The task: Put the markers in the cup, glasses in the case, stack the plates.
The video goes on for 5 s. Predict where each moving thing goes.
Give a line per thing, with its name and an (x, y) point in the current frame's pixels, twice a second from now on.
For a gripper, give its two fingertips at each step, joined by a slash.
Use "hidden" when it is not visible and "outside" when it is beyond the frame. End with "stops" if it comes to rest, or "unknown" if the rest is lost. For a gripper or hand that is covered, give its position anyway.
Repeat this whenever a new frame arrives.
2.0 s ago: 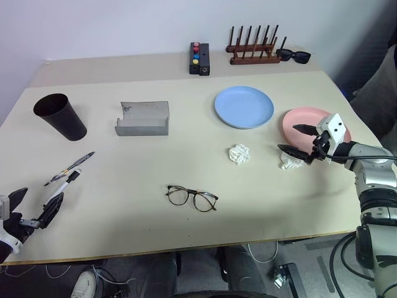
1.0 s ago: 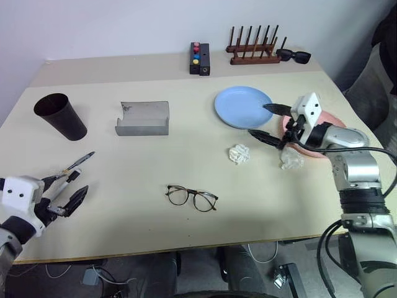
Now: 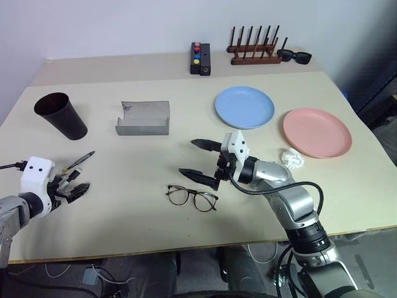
white marker with black cap: (63, 187) (75, 189) (40, 93) (29, 74) (47, 86) hidden hidden (61, 119) (63, 118) (64, 117) hidden
clear and black pen: (69, 169) (69, 169) (73, 166) (73, 166) (73, 166) (72, 166) (72, 166) (66, 169) (68, 168) (73, 168) (62, 121)
left gripper: (64, 175)/(90, 183) (78, 179)/(84, 181) (38, 83)/(43, 86) (18, 57)/(22, 61) (37, 68)/(45, 72) (32, 61)/(50, 63) (27, 55)/(54, 55) (59, 125)/(84, 137) (77, 152)/(94, 165) (89, 153)/(92, 155) (63, 107)/(68, 108)
right gripper: (190, 142)/(179, 169) (190, 142)/(177, 169) (187, 132)/(173, 160) (182, 119)/(166, 146) (180, 116)/(162, 142) (179, 116)/(162, 142) (179, 116)/(161, 142) (177, 117)/(160, 143) (175, 119)/(158, 145) stops

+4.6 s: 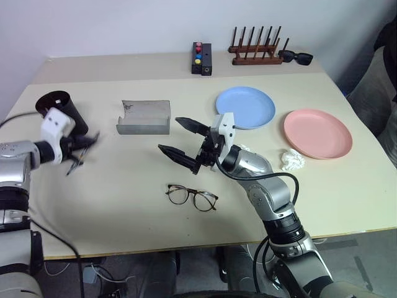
clear and black pen: (83, 153) (57, 113) (30, 72) hidden hidden hidden hidden hidden hidden hidden hidden
gray glasses case: (145, 119) (144, 119) (143, 119) (143, 119) (143, 119) (140, 120) (141, 122) (155, 137) (175, 155) stops
left gripper: (93, 138)/(96, 141) (56, 99)/(60, 100) (19, 60)/(25, 58) (22, 61)/(40, 60) (27, 60)/(58, 61) (124, 108)/(143, 124) (133, 129)/(143, 140) (150, 147)/(154, 152) (166, 161)/(169, 170) (175, 163)/(174, 177) (195, 183)/(189, 199)
right gripper: (175, 119)/(158, 145) (174, 116)/(157, 142) (174, 114)/(156, 138) (173, 114)/(156, 139) (174, 114)/(156, 139) (177, 115)/(160, 141) (187, 123)/(172, 149) (200, 129)/(188, 157) (213, 138)/(202, 165) (224, 151)/(213, 179) (233, 160)/(223, 189)

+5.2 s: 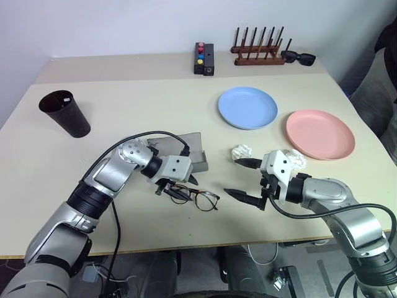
gray glasses case: (178, 156) (179, 156) (179, 156) (179, 157) (179, 158) (179, 159) (179, 159) (180, 167) stops
round-framed eyeglasses: (194, 197) (194, 192) (184, 163) (178, 153) (179, 159) (180, 160) (180, 161) hidden hidden hidden hidden
blue plate: (248, 108) (249, 108) (249, 108) (249, 108) (249, 108) (249, 108) (249, 108) (249, 108) (248, 108) (247, 108) (256, 96)
left gripper: (198, 184)/(193, 201) (196, 187)/(194, 194) (185, 161)/(184, 165) (180, 153)/(179, 156) (180, 156)/(179, 160) (176, 147)/(177, 152) (173, 137)/(174, 143) (176, 152)/(177, 157) (176, 145)/(177, 150) (175, 150)/(177, 155) (177, 149)/(180, 153)
right gripper: (234, 161)/(223, 189) (239, 156)/(227, 184) (242, 154)/(230, 181) (238, 154)/(227, 180) (234, 154)/(222, 181) (230, 154)/(219, 181) (227, 155)/(215, 182) (225, 154)/(214, 181) (241, 130)/(224, 153) (245, 123)/(236, 135) (253, 113)/(249, 119)

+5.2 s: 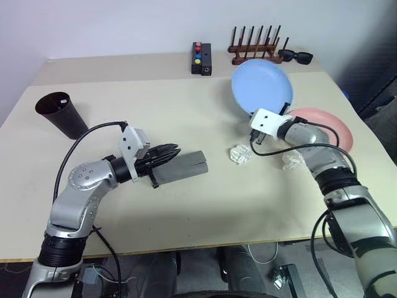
white marker with black cap: (69, 116) (72, 115) (74, 115) (76, 114) (76, 114) (73, 115) (74, 115) stops
blue plate: (262, 89) (326, 118) (324, 132) (325, 133) (325, 133) (323, 132) (324, 133) stops
crumpled white paper ball: (241, 155) (241, 155) (243, 155) (246, 153) (253, 143) (316, 133) (318, 130) (318, 130) hidden hidden hidden
crumpled white paper ball: (293, 160) (295, 160) (297, 161) hidden hidden (297, 161) (297, 161) (297, 161) (301, 131) hidden hidden
left gripper: (179, 145)/(181, 150) (197, 149)/(200, 153) (199, 150)/(201, 155) (198, 151)/(200, 156) (197, 153)/(200, 157) (205, 151)/(208, 156) (218, 154)/(220, 158) (217, 157)/(219, 161) (216, 158)/(218, 163) (183, 151)/(185, 154) (129, 140)/(133, 142)
right gripper: (257, 107)/(254, 113) (321, 137)/(316, 144) (305, 132)/(295, 152) (250, 142)/(241, 158) (259, 137)/(256, 140) (320, 130)/(316, 133) (327, 136)/(305, 156) (299, 157)/(291, 164) (297, 132)/(292, 135) (301, 119)/(292, 127) (284, 117)/(267, 133)

